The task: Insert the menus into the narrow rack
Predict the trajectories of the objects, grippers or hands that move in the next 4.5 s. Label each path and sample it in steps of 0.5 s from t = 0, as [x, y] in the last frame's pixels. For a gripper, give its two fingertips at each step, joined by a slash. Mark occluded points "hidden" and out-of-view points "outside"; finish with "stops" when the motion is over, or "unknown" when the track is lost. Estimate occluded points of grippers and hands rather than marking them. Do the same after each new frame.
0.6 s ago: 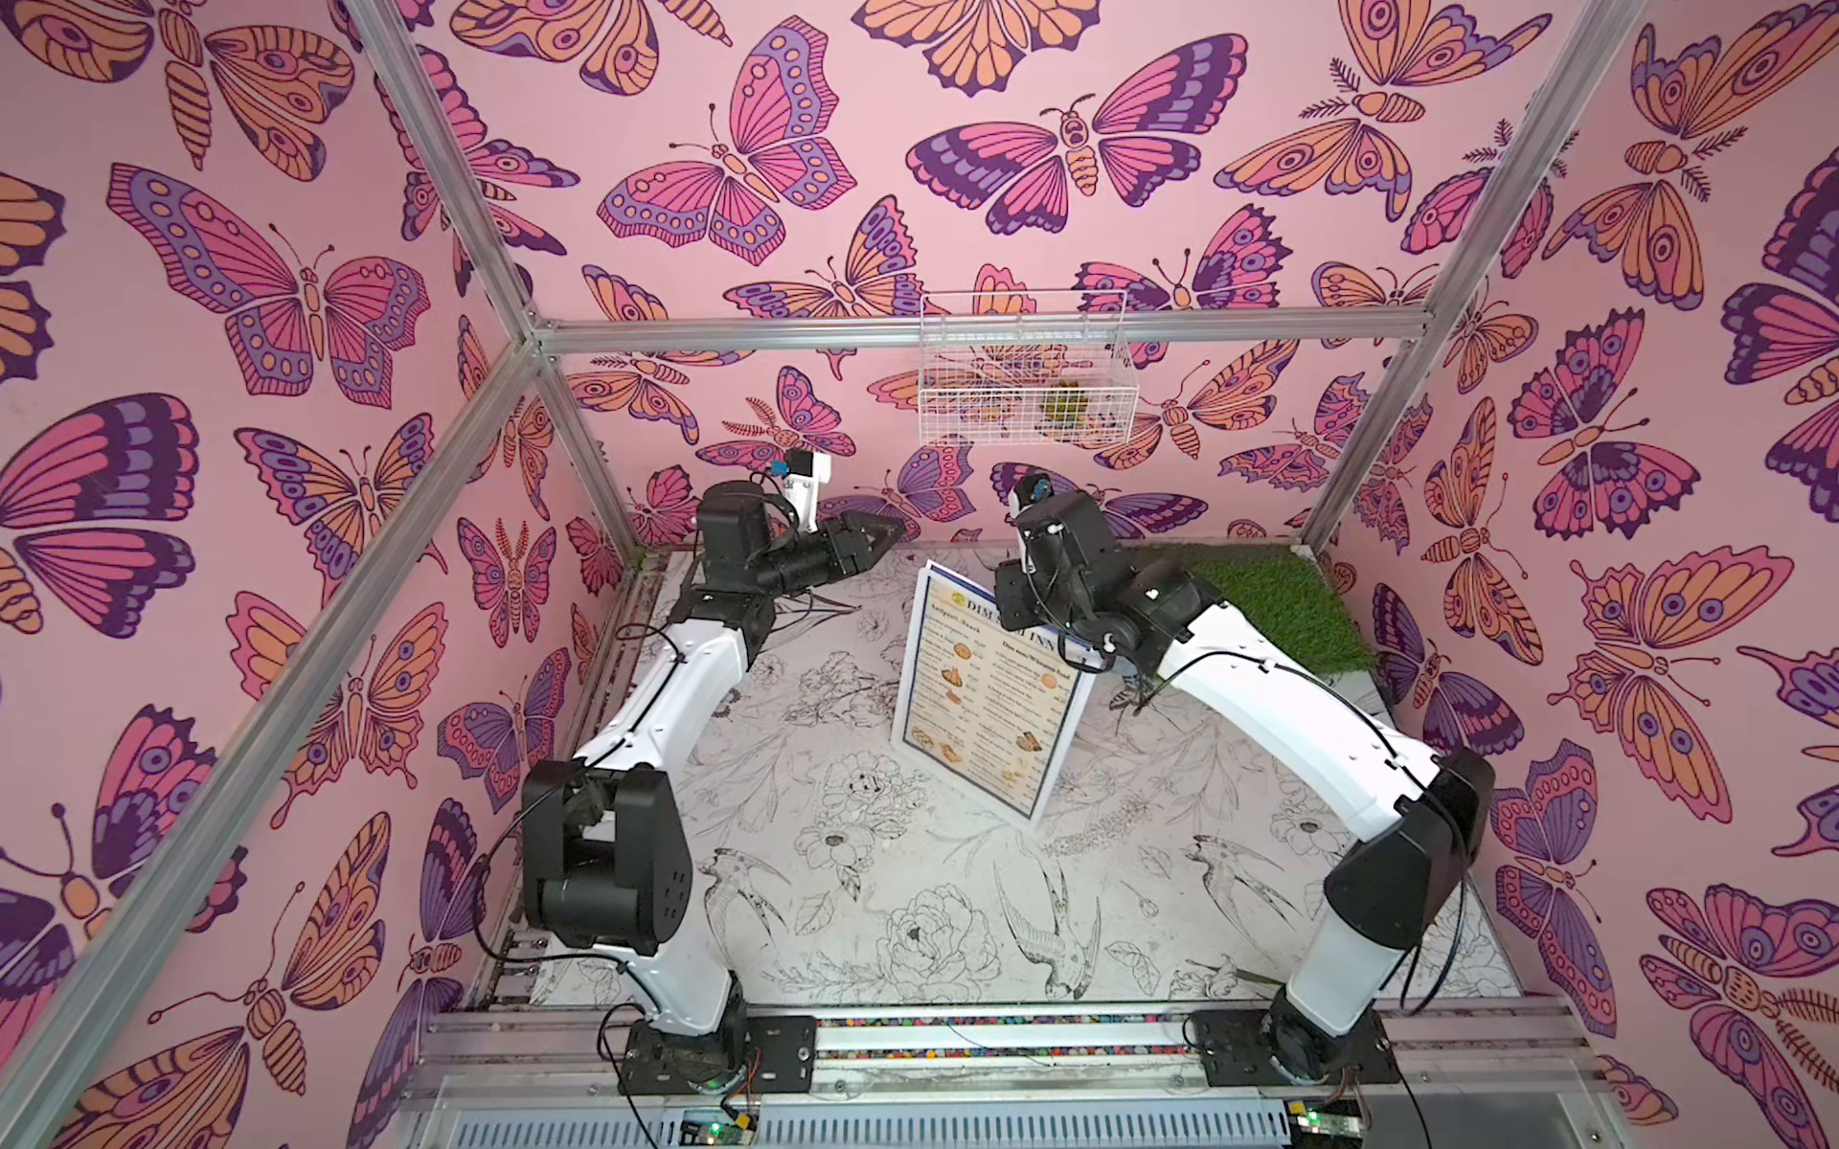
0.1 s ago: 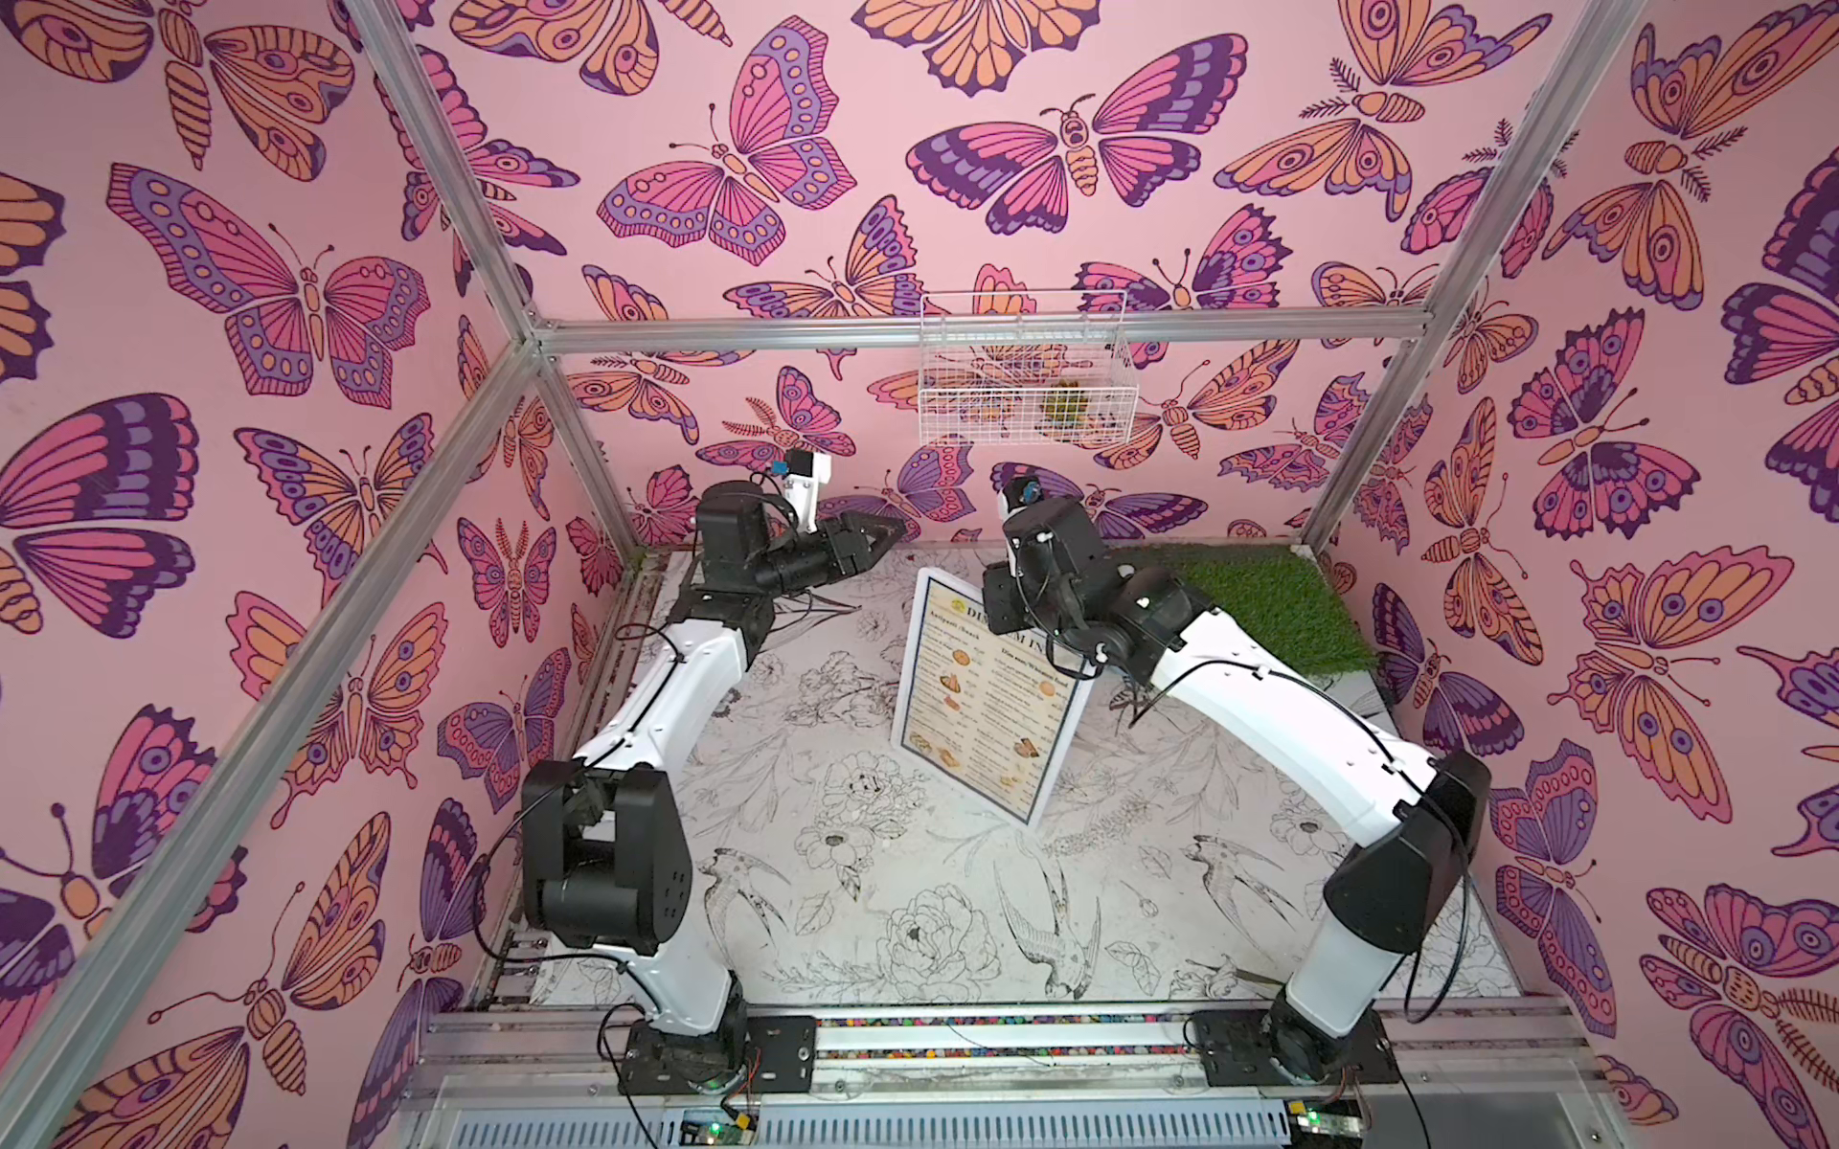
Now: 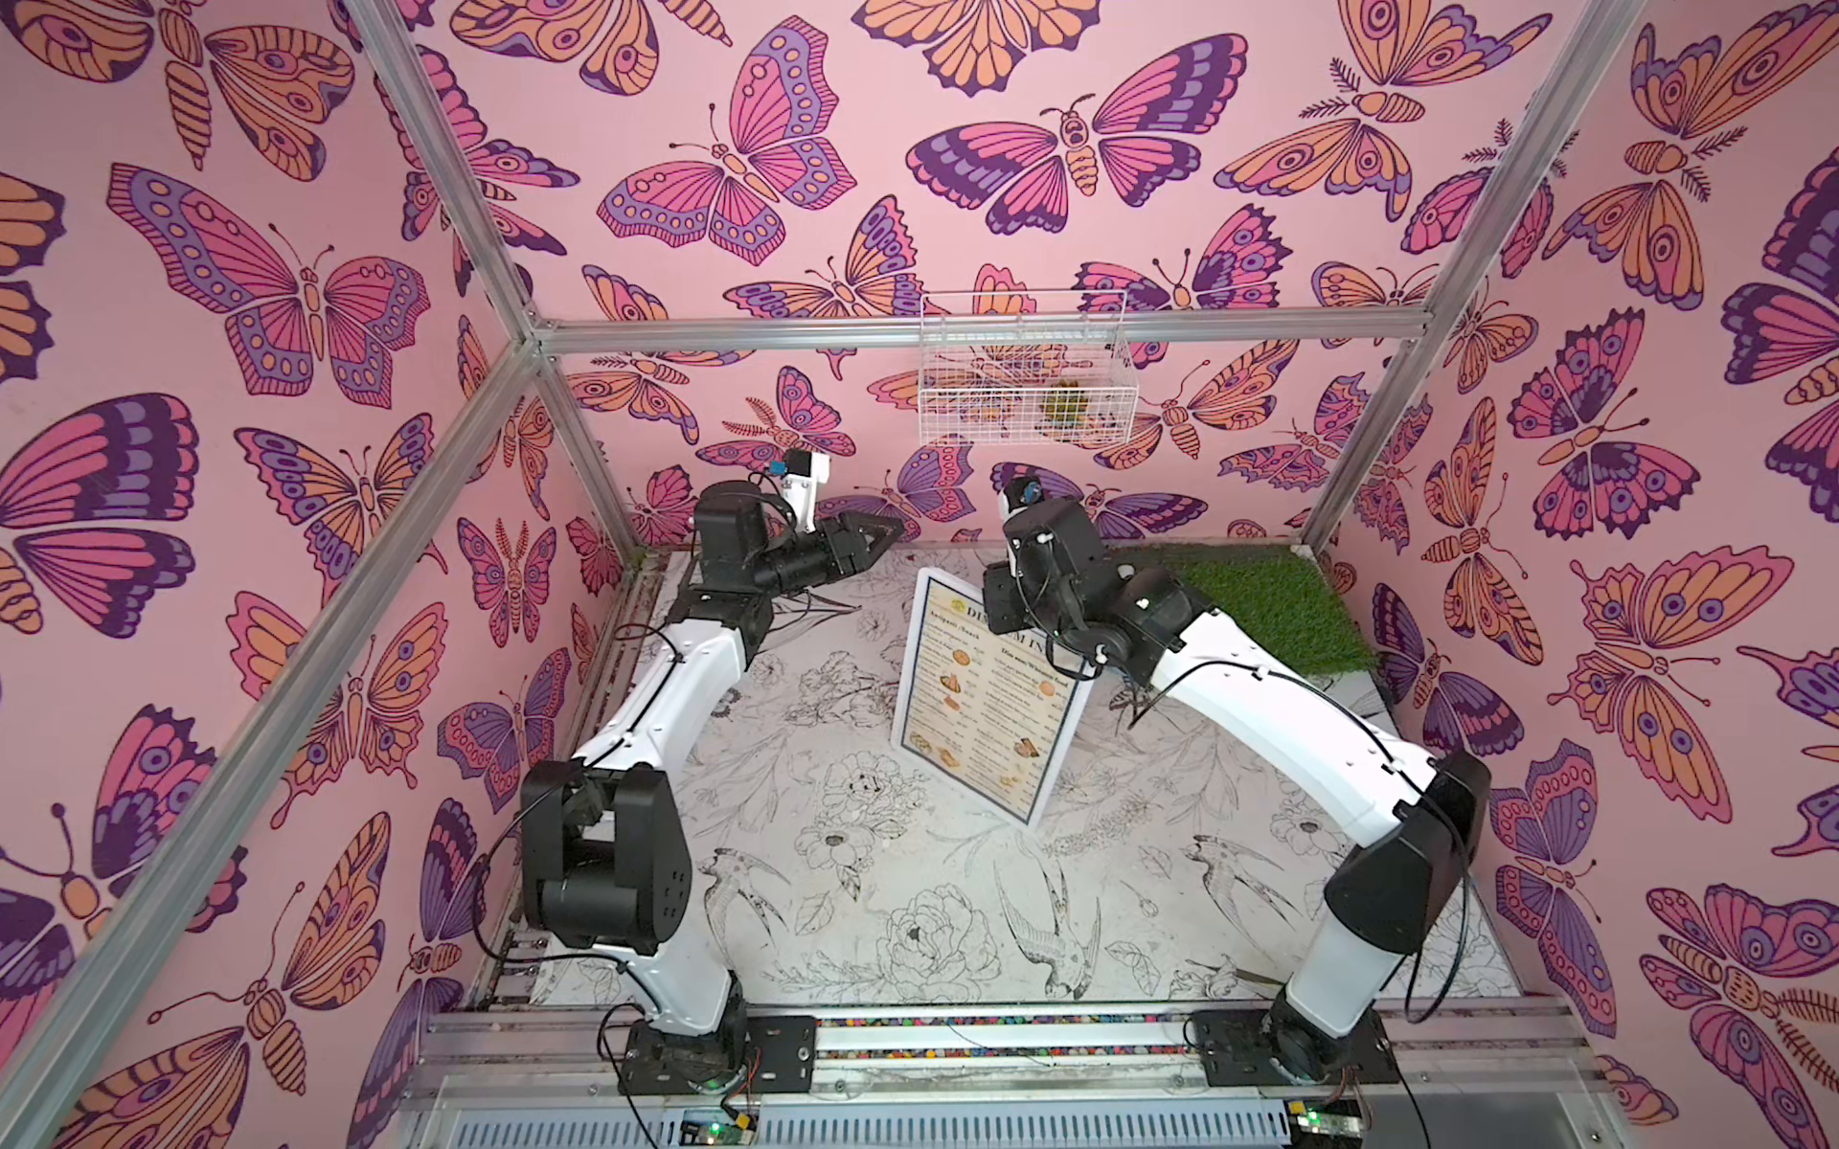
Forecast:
left gripper: [905, 523]/[894, 537] [905, 541]/[888, 564] [907, 557]/[890, 587] [912, 572]/[901, 603] [912, 588]/[904, 622] [909, 605]/[903, 645] [883, 620]/[875, 651] [825, 649]/[830, 684] [785, 681]/[793, 718] [776, 712]/[785, 747]
right gripper: [997, 609]/[1006, 603] [1033, 622]/[1045, 637] [1051, 653]/[1066, 684] [1041, 714]/[1058, 749] [1051, 722]/[1065, 759] [1073, 695]/[1083, 732] [1126, 703]/[1125, 743] [1198, 692]/[1195, 724] [1218, 707]/[1213, 741] [1204, 692]/[1192, 730]

